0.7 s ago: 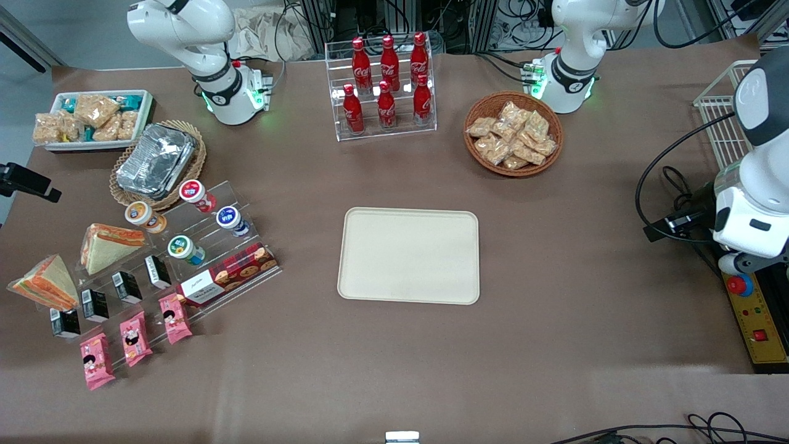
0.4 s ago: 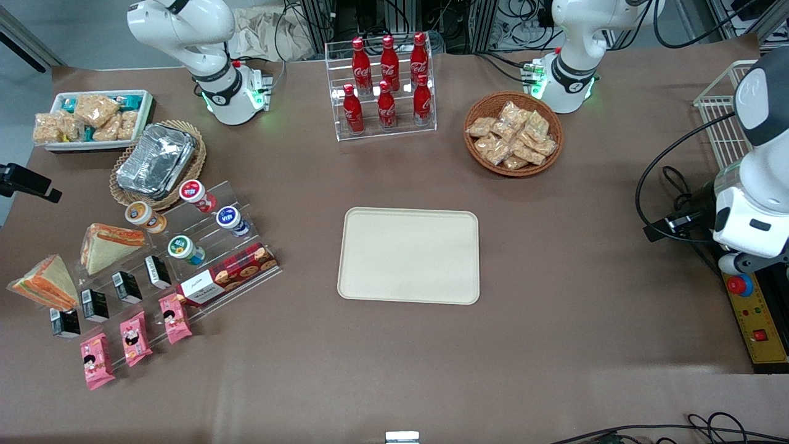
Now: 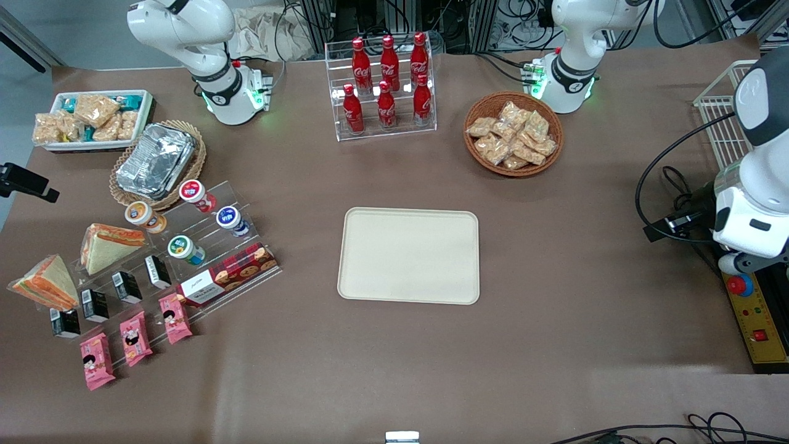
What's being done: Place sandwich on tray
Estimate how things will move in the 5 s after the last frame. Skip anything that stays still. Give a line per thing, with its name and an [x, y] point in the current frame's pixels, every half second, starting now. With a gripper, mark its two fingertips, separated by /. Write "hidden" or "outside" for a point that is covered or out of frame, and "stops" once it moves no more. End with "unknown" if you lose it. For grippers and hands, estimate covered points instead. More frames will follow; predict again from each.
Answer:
wrapped triangular sandwich: [47, 284] [47, 284] [47, 284] [47, 284] [47, 284] [47, 284] [47, 284] [48, 284] [49, 284] [21, 284] [23, 257]
gripper: [14, 193]/[57, 198] outside/[25, 191] outside/[8, 190] outside/[29, 218] [8, 265]/[50, 247] [9, 279]/[52, 260] [15, 286]/[56, 267] [30, 290]/[64, 274] [39, 287]/[60, 276] [6, 288]/[29, 277] [5, 257]/[25, 251]

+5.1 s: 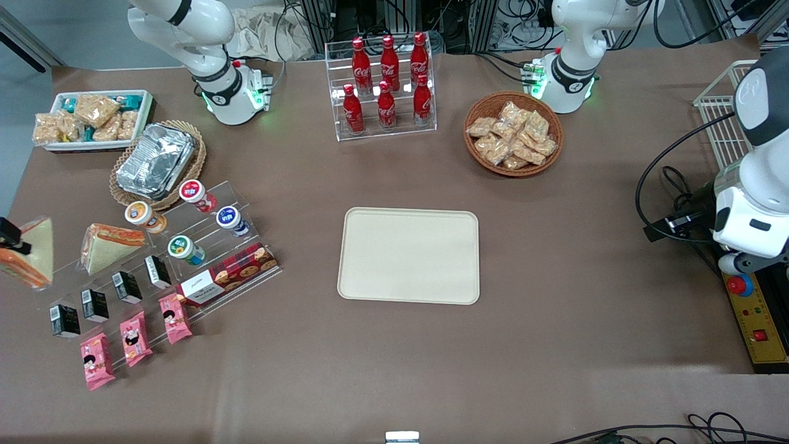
wrapped triangular sandwich: [25, 253] [102, 247] [199, 255] [297, 264] [365, 275] [392, 280] stops
gripper: [11, 255]/[31, 250] [88, 247]/[106, 250] [196, 236]/[209, 249] [287, 255]/[294, 271] [358, 267]/[360, 283] [387, 275]/[386, 289] [391, 271]/[389, 286] [390, 265]/[386, 289] [394, 261]/[389, 293] [367, 233]/[375, 267] [274, 240]/[301, 268]

